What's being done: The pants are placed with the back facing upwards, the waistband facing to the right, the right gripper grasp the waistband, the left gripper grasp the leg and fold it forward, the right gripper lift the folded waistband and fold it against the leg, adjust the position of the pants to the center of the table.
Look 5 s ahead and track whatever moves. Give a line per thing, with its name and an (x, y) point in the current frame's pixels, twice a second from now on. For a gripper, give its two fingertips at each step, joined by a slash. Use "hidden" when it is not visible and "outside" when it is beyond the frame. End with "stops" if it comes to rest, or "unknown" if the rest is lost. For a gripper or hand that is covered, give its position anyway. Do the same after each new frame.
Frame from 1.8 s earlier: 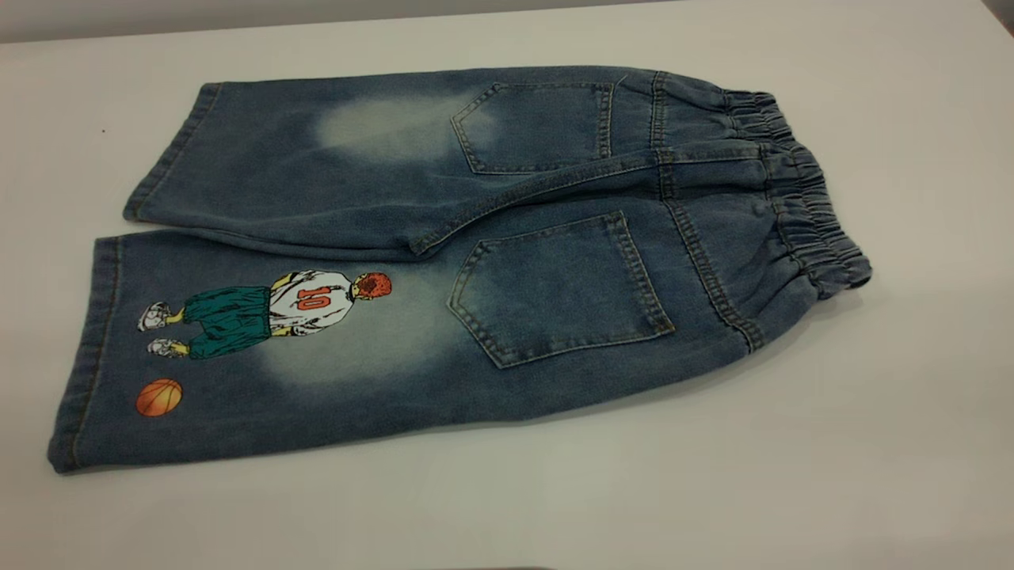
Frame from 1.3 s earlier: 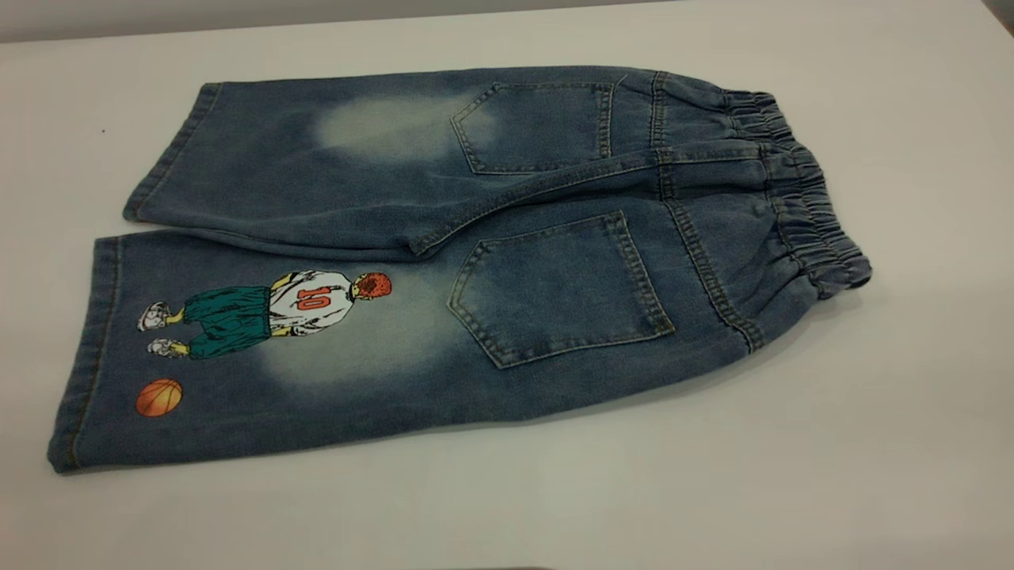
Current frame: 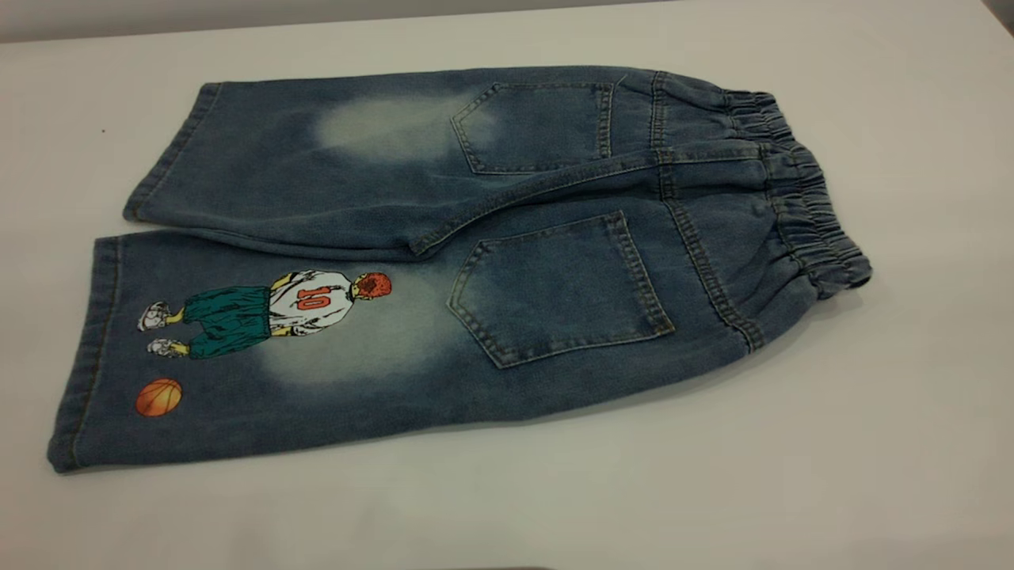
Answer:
blue denim pants: (450, 258) (450, 258) (450, 258) (450, 258) (450, 258) (448, 258) (438, 259) (429, 260) stops
robot's left gripper: outside outside outside outside outside outside outside outside outside/(34, 388) (46, 424)/(114, 414) (85, 400)/(95, 399)
robot's right gripper: outside outside (916, 208)/(990, 256) (849, 269)/(911, 312) (817, 247)/(872, 286) (805, 239)/(855, 278) (810, 278)/(813, 281) (802, 282)/(804, 284) (797, 280)/(800, 282) (797, 279)/(800, 282) (788, 273)/(791, 276)

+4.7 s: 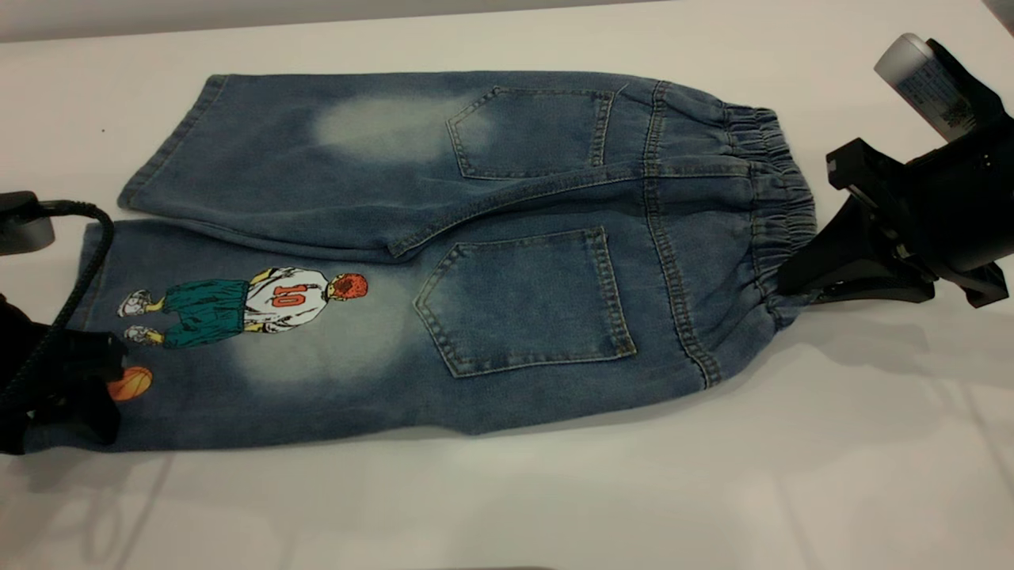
blue denim pants: (428, 260) (424, 237) (418, 187) (435, 148) (464, 145) (471, 141) stops
robot's left gripper: (52, 425)/(117, 416) (64, 370)/(71, 369) outside (68, 52)/(75, 51) (206, 54)/(211, 54) (247, 65)/(254, 64) (215, 32)/(267, 41) (189, 42)/(253, 49) (234, 104)/(297, 110) (319, 89)/(374, 94) outside
robot's right gripper: (797, 279)/(800, 281) (783, 265)/(785, 267) (818, 124)/(820, 127) (831, 55)/(834, 57) (810, 60)/(813, 62) (806, 54)/(817, 58) (792, 17)/(850, 46) outside (718, 15)/(758, 58) (677, 63)/(721, 98) (669, 75)/(704, 120)

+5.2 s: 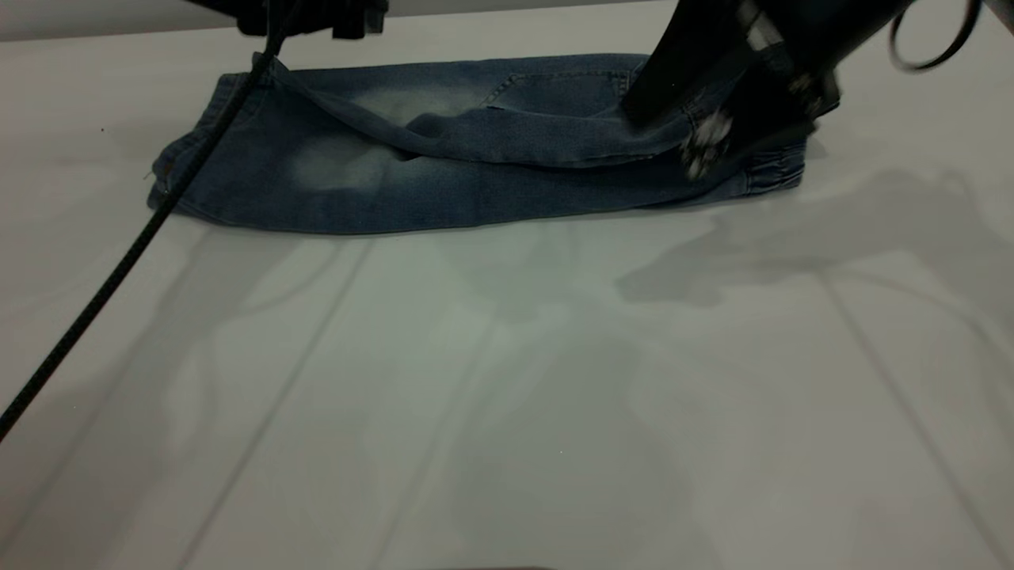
blue denim pants: (479, 141) (479, 139) (479, 138) (479, 138) (476, 137) (467, 135) (458, 133) (444, 131) (419, 129) (389, 127) (363, 126)
robot's left gripper: outside (321, 40)/(372, 40) (300, 34)/(354, 35) (265, 91)/(320, 96) (293, 97)/(349, 103) (368, 67)/(422, 74) (418, 94)/(471, 101) (439, 132)/(491, 138) (251, 2)/(312, 10) (203, 123)/(260, 132) (194, 85)/(251, 98)
robot's right gripper: (648, 109)/(686, 149) (580, 64)/(622, 95) outside outside/(813, 23) (784, 89)/(833, 112) (726, 67)/(759, 95) (758, 36)/(762, 39) outside outside outside outside

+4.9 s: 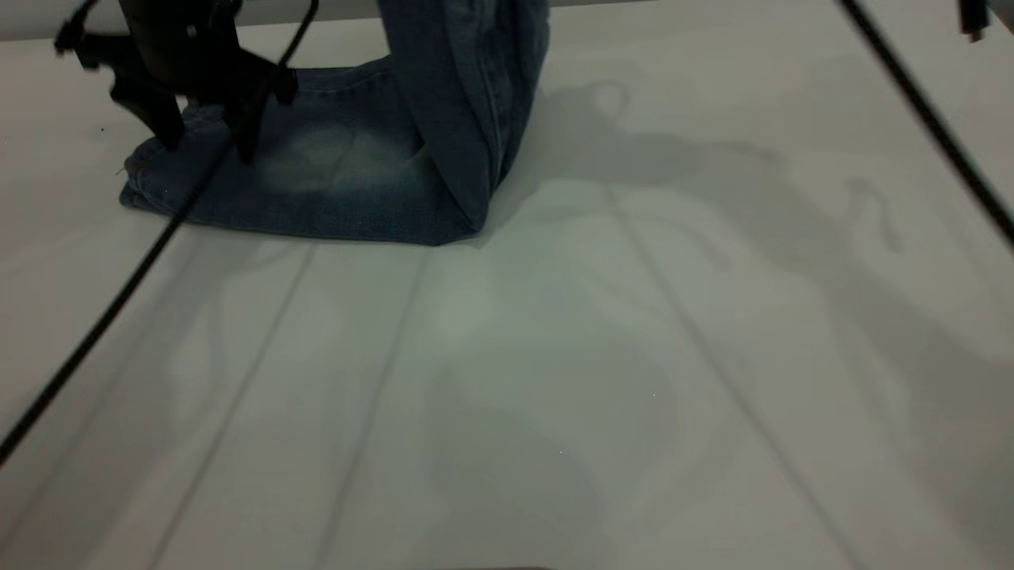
blue denim pants: (366, 125) (354, 128) (330, 138) (303, 151) (282, 160) (282, 160) (295, 163) (340, 173) (380, 181) stops
robot's left gripper: (211, 117)/(268, 126) outside outside outside outside (285, 61)/(314, 83) (272, 132)/(296, 159) (390, 160)/(423, 186) (385, 44)/(426, 75) outside outside
robot's right gripper: outside outside outside outside/(251, 4) (352, 10)/(405, 42) (574, 103)/(626, 113) outside outside outside outside outside

